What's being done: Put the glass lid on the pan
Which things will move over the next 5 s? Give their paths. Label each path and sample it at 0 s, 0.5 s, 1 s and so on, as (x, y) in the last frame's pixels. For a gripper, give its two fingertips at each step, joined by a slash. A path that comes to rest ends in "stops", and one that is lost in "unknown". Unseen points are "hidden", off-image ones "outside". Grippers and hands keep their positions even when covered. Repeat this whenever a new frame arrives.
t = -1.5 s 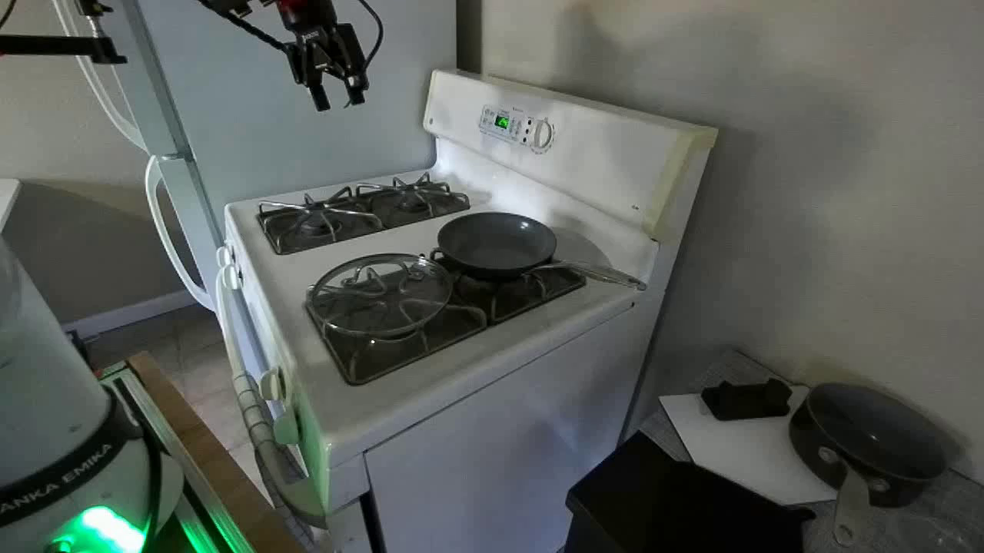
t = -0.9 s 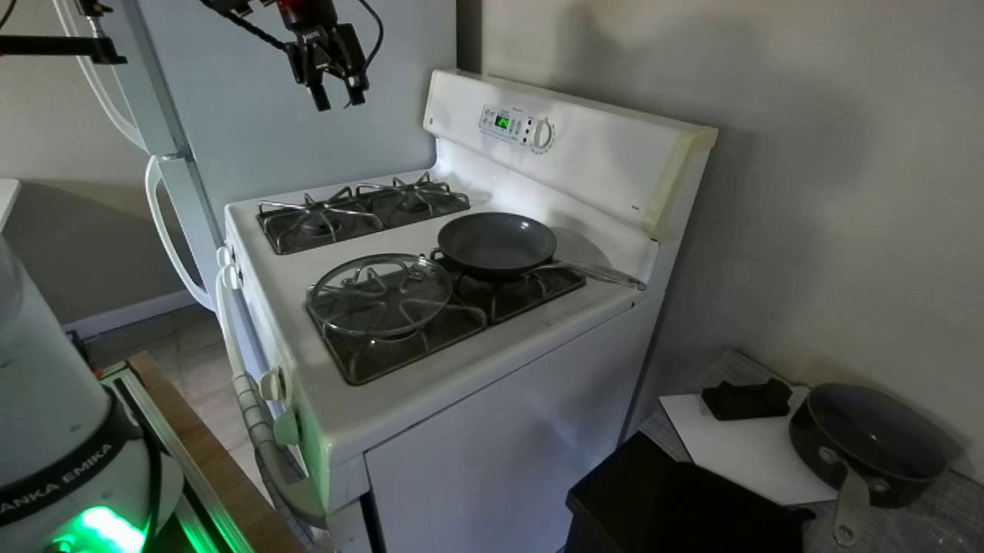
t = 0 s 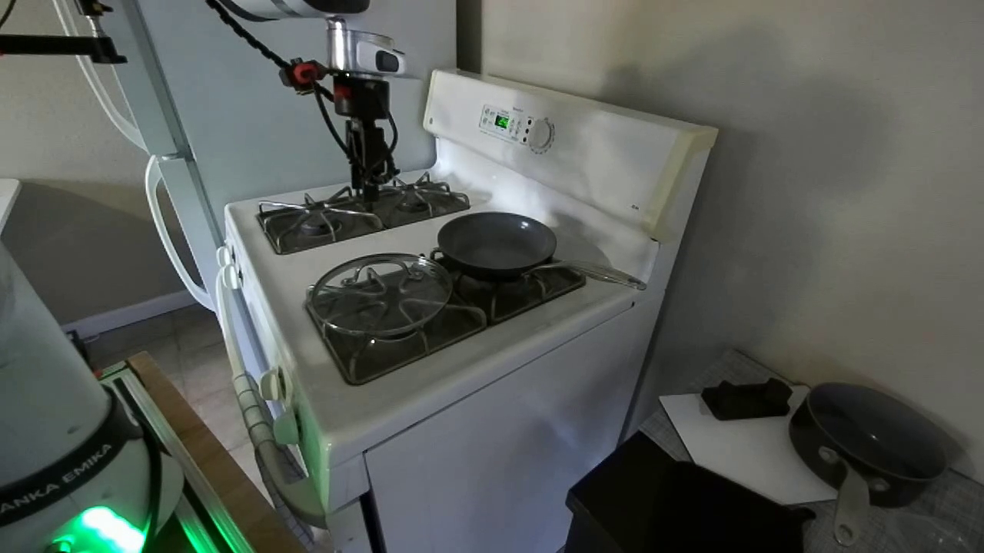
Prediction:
gripper: (373, 202)/(361, 191) (375, 233)/(366, 218) (384, 252)/(376, 231) (379, 269)/(373, 246) (379, 276)/(375, 254) (380, 279)/(377, 258) (383, 282)/(380, 267) (385, 283)/(383, 270) (387, 280)/(386, 271) stops

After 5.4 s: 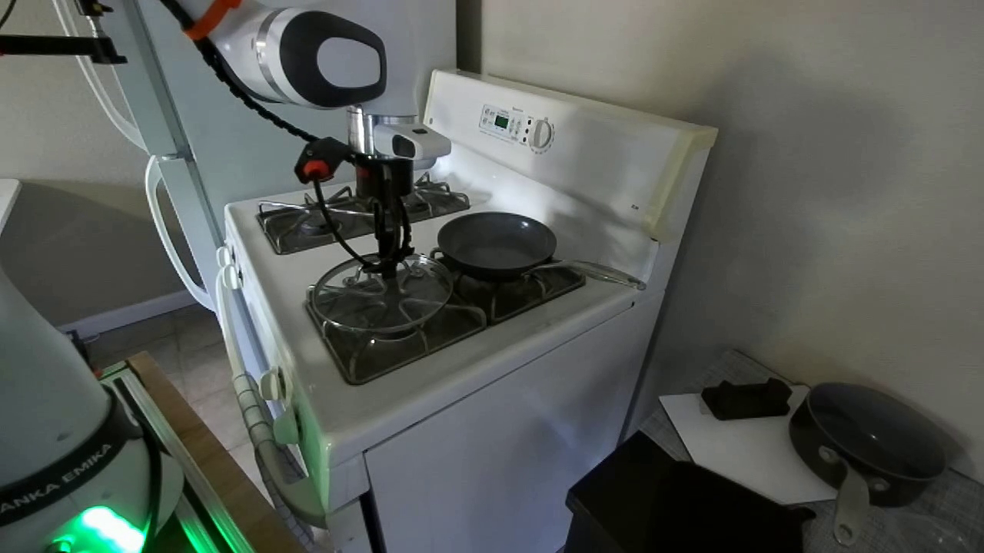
gripper: (391, 276)/(390, 274) (392, 275)/(391, 268) (391, 265)/(385, 245) (377, 268)/(370, 251) (375, 268)/(371, 260) (377, 273)/(368, 254) (384, 278)/(375, 262) (390, 270)/(388, 266) stops

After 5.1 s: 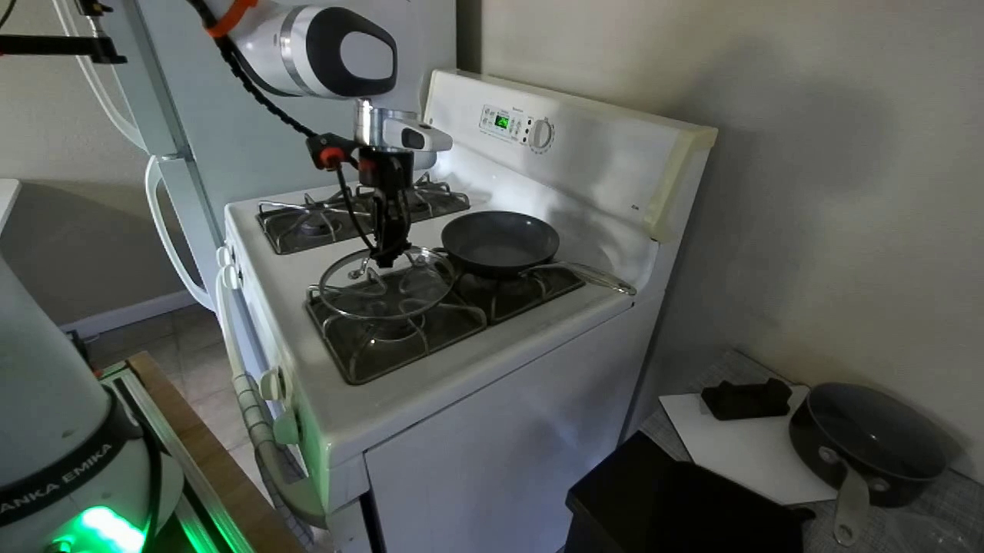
glass lid: (387, 281) (384, 283) (383, 283) (383, 281) (381, 277) (376, 273) (371, 271) (371, 267) (371, 261) (376, 253) (404, 226)
gripper: (387, 269)/(386, 267) (384, 269)/(383, 268) (384, 269)/(383, 267) (384, 268)/(383, 267) (384, 262)/(383, 260) (377, 259)/(376, 258) (373, 257)/(372, 256) (374, 252)/(373, 251) (373, 247)/(372, 246) (377, 237)/(376, 236) (403, 211)/(402, 210)

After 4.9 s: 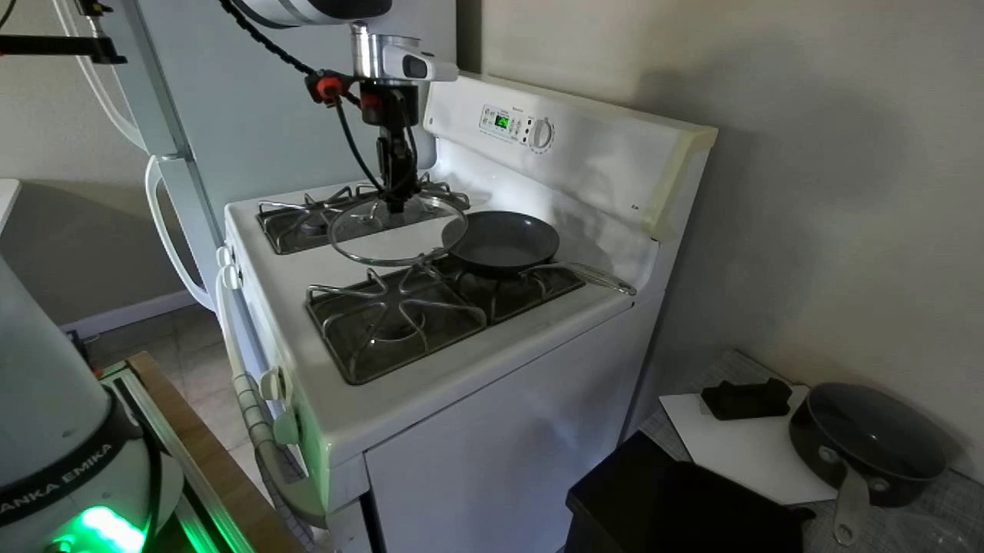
glass lid: (398, 227) (439, 215) (472, 212) (481, 217) (490, 223) (497, 228) stops
gripper: (398, 215)/(397, 214) (440, 201)/(439, 200) (474, 198)/(473, 197) (485, 206)/(484, 205) (495, 211)/(494, 210) (497, 214)/(496, 213) (499, 216)/(498, 215) (500, 219)/(500, 218) (502, 221)/(501, 220) (502, 222)/(501, 221) (504, 216)/(499, 205)

